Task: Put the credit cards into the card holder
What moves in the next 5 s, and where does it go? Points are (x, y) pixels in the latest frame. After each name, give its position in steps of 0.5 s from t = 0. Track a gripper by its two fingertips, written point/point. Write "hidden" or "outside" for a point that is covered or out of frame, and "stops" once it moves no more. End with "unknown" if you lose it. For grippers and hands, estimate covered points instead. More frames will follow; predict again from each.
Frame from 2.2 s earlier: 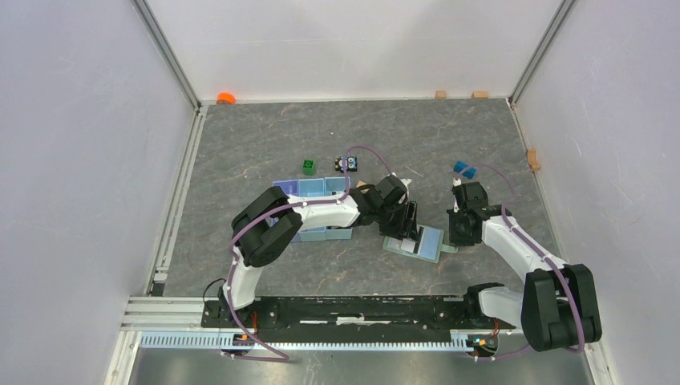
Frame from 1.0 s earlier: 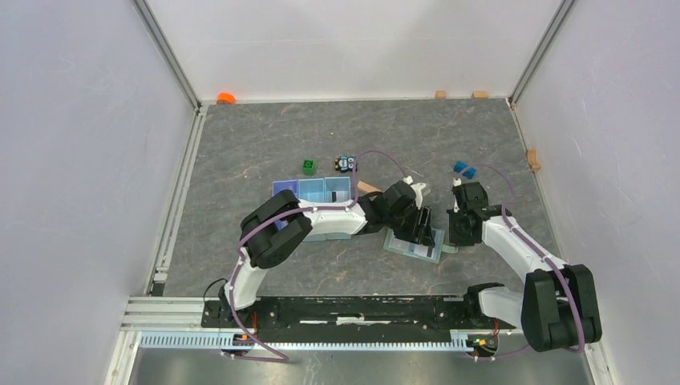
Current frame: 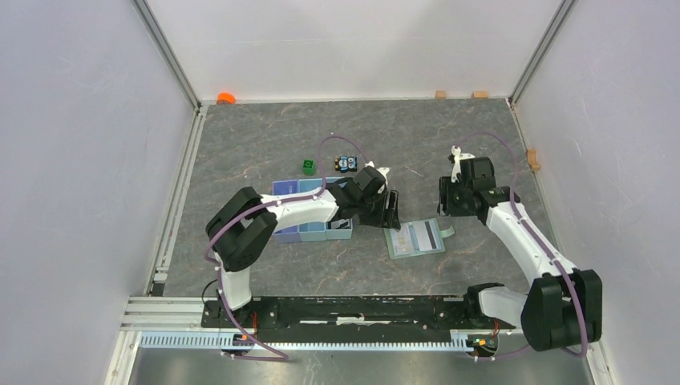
silver card with black stripe: (425, 236) (425, 236) (425, 236) (423, 236) (421, 236) (418, 236) (417, 237) (416, 235) (410, 236) hidden hidden
robot's left gripper: (382, 225)/(399, 227) (381, 231)/(396, 233) (383, 234)/(395, 235) (383, 234)/(395, 236) (383, 234)/(394, 236) (384, 234)/(389, 235) (383, 234)/(388, 235) (383, 234)/(388, 235) (383, 234)/(389, 235) (379, 220)/(388, 221) (346, 193)/(366, 194)
robot's right gripper: (439, 210)/(453, 209) (431, 229)/(437, 228) (433, 236)/(439, 235) (430, 235)/(435, 235) (427, 236)/(433, 236) (424, 236)/(430, 237) (422, 239)/(426, 240) (423, 234)/(427, 234) (411, 231)/(416, 230) (401, 234)/(407, 233) (394, 225)/(410, 222)

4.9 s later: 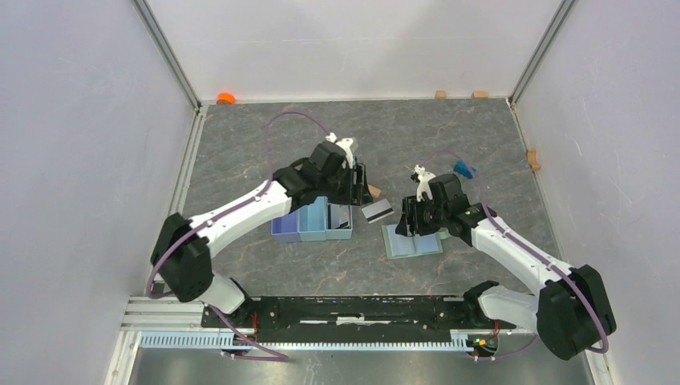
white patterned credit card: (339, 212) (339, 212) (339, 212) (340, 212) (343, 212) (346, 212) (350, 211) (356, 201) (381, 213) (374, 245) (364, 227)
black credit card: hidden hidden hidden hidden hidden hidden hidden (352, 203) (376, 214) (368, 247) (359, 230)
robot's left gripper: (354, 198)/(371, 199) (305, 196)/(329, 194) (257, 205)/(282, 199) (264, 214)/(283, 210) (266, 216)/(280, 213) (267, 216)/(279, 213) (267, 216)/(279, 213) (254, 203)/(272, 201) (320, 198)/(336, 206) (357, 240)/(363, 254) (328, 208)/(343, 221)
robot's right gripper: (396, 230)/(409, 228) (369, 215)/(391, 208) (343, 215)/(365, 212) (343, 214)/(365, 213) (350, 210)/(364, 209) (354, 209)/(356, 209) (357, 206)/(357, 206) (360, 197)/(360, 197) (387, 206)/(387, 206) (377, 240)/(377, 240) (363, 218)/(363, 218)

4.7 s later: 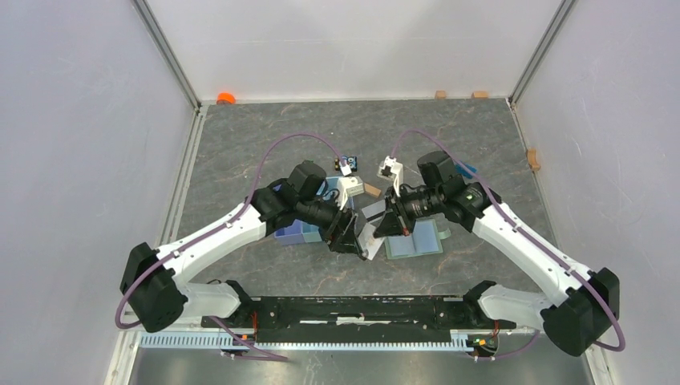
white patterned credit card: (371, 240) (359, 216) (346, 191) (339, 176) (339, 177) (343, 176) (356, 173) (375, 177) (387, 183) (391, 185) (388, 204)
black credit card: (365, 244) (353, 218) (341, 192) (334, 177) (334, 178) (332, 181) (327, 183) (327, 191) (334, 206) (335, 207) hidden
robot's left gripper: (353, 235)/(361, 251) (311, 196)/(328, 203) (315, 183)/(324, 187) (326, 186)/(326, 187) (327, 190)/(328, 192) (327, 196)/(327, 196) (326, 198)/(326, 198) (326, 206)/(326, 206) (330, 222)/(330, 222) (347, 226)/(357, 229) (358, 212)/(372, 221)
robot's right gripper: (374, 233)/(374, 233) (355, 204)/(355, 204) (352, 170)/(352, 170) (349, 170)/(349, 170) (350, 172)/(350, 172) (351, 172)/(351, 172) (364, 165)/(364, 165) (385, 176)/(385, 176) (393, 179)/(393, 179) (396, 181)/(396, 181) (393, 198)/(393, 198)

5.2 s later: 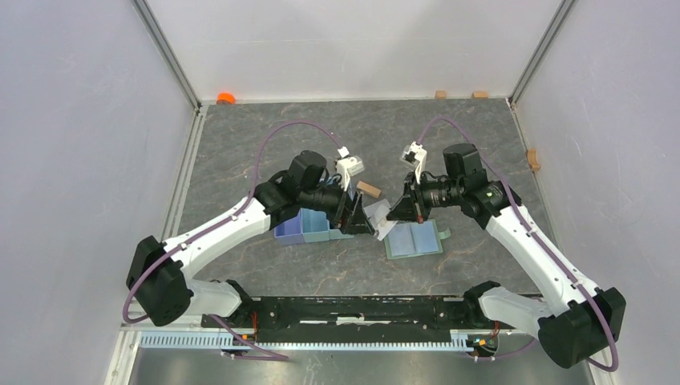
white patterned credit card: (384, 220) (379, 233) (382, 219) (385, 212) (394, 213) (414, 225) (423, 231) (420, 231) (419, 233) (419, 237) (418, 240)
robot's left gripper: (362, 218)/(374, 231) (374, 242)/(374, 242) (382, 227)/(382, 227) (381, 224)/(381, 224) (373, 214)/(389, 221) (392, 245)/(414, 253) (385, 243)/(404, 247) (382, 243)/(400, 246) (385, 241)/(399, 243) (386, 239)/(396, 241) (386, 238)/(393, 239)
robot's right gripper: (387, 216)/(387, 216) (382, 222)/(387, 210) (381, 215)/(383, 211) (382, 215)/(382, 215) (400, 199)/(400, 199) (435, 225)/(435, 225) (422, 232)/(422, 232) (420, 229)/(420, 229) (420, 233)/(420, 233) (420, 238)/(420, 238) (419, 241)/(419, 241)

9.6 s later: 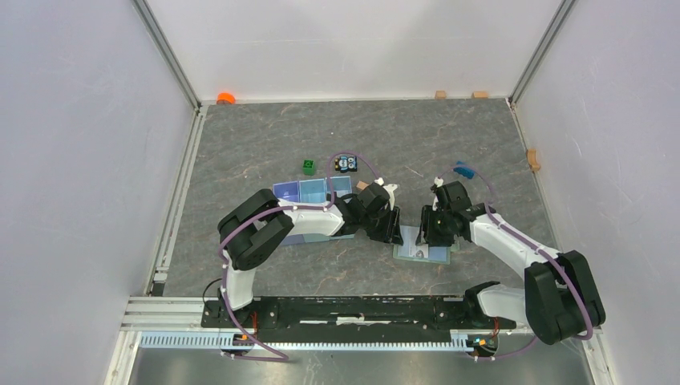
black credit card: (335, 207) (335, 207) (335, 207) (335, 207) (335, 207) (335, 207) (333, 206) (333, 201) (358, 200) (376, 201) (375, 207)
robot's left gripper: (395, 241)/(402, 243) (396, 242)/(402, 243) (391, 241)/(399, 243) (359, 206)/(380, 211) (316, 206)/(339, 207) (321, 213)/(329, 213) (327, 213)/(327, 213) (324, 205)/(324, 205) (347, 198)/(347, 198) (367, 208)/(367, 208) (373, 213)/(373, 213)
robot's right gripper: (417, 242)/(427, 244) (409, 241)/(418, 242) (411, 233)/(421, 234) (414, 222)/(431, 224) (411, 220)/(432, 221) (411, 220)/(431, 221) (412, 220)/(432, 220) (414, 217)/(435, 218) (386, 193)/(398, 186) (382, 193)/(382, 193) (380, 203)/(380, 203)

